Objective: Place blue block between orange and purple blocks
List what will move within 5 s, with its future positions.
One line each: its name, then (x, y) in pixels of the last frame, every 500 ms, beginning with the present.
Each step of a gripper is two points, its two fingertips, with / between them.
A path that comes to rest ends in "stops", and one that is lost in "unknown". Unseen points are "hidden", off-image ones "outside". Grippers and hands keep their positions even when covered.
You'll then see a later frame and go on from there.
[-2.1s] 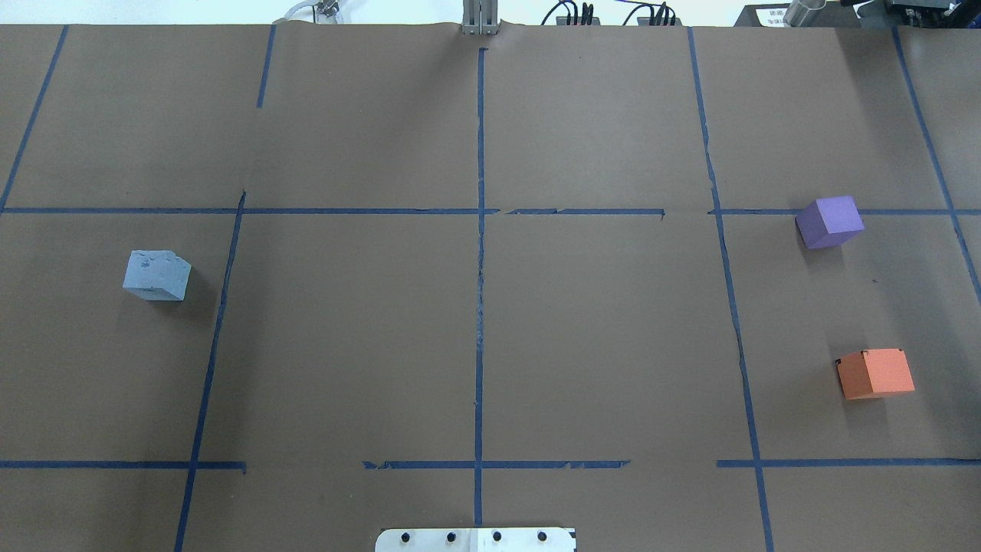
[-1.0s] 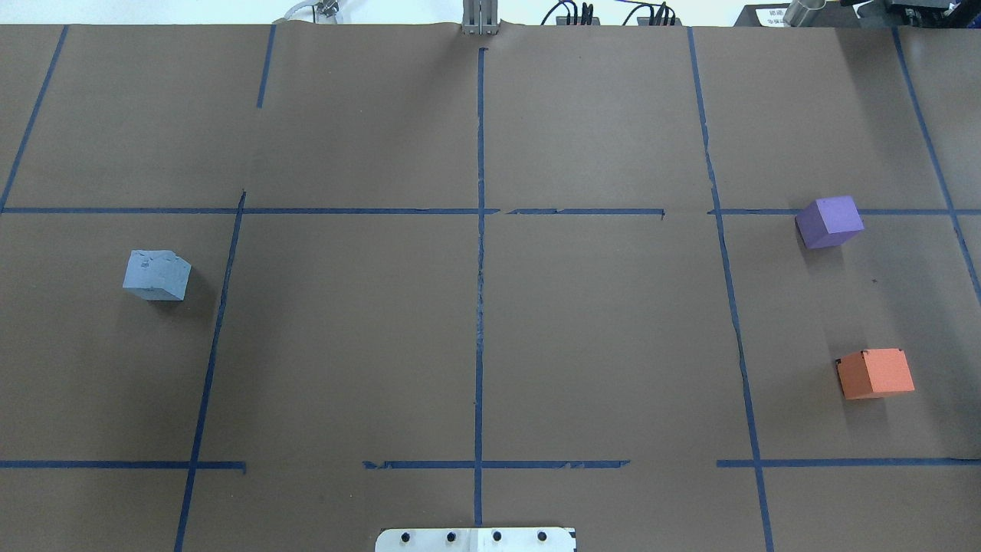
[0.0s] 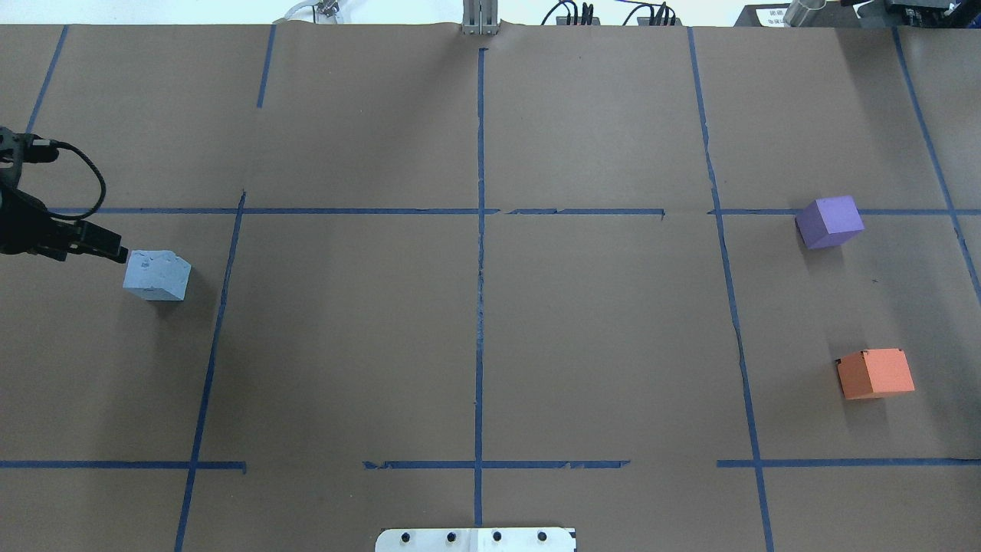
light blue block: (156, 276) (156, 276) (157, 276) (181, 265) (284, 238) (412, 259) (467, 280) stops
robot's left gripper: (65, 252)/(122, 255) (129, 271)/(184, 270) (138, 281)/(192, 282) (163, 274)/(198, 275) (267, 235)/(305, 236) (400, 265)/(437, 265) (453, 289)/(488, 288) (444, 284)/(498, 282) (372, 236)/(434, 239) (154, 182)/(219, 202) outside
robot's right gripper: outside outside outside outside outside outside outside outside outside outside (846, 215)/(899, 207)

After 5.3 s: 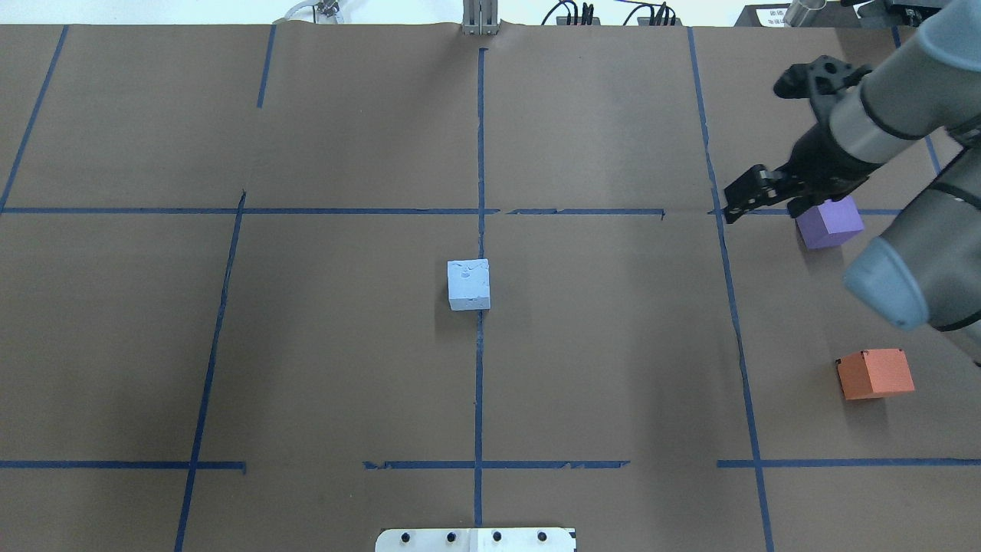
light blue block: (469, 285) (469, 285) (469, 285) (469, 285) (469, 285) (469, 285) (469, 285) (466, 284) (520, 243) (691, 229) (813, 254)
robot's right gripper: (723, 222)/(780, 217) (549, 257)/(611, 256) (446, 265)/(507, 266) (430, 275)/(489, 275) (441, 289)/(498, 286) (443, 292)/(498, 288) (439, 292)/(489, 289) (441, 291)/(480, 289) (481, 250)/(517, 249) (660, 234)/(695, 226) (801, 265)/(834, 257)

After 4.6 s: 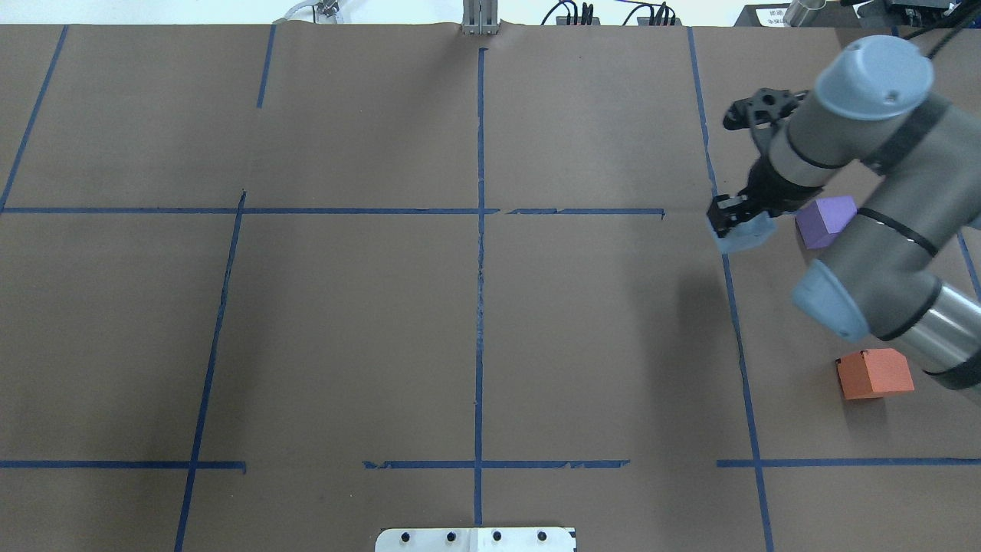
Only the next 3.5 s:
light blue block: (740, 227) (839, 264) (844, 277) (837, 286) (829, 295) stops
robot's right gripper: (712, 238)/(746, 229) (815, 274)/(848, 267) (827, 290)/(862, 288) (819, 302)/(853, 300) (818, 283)/(871, 278) (903, 248)/(958, 238) outside outside

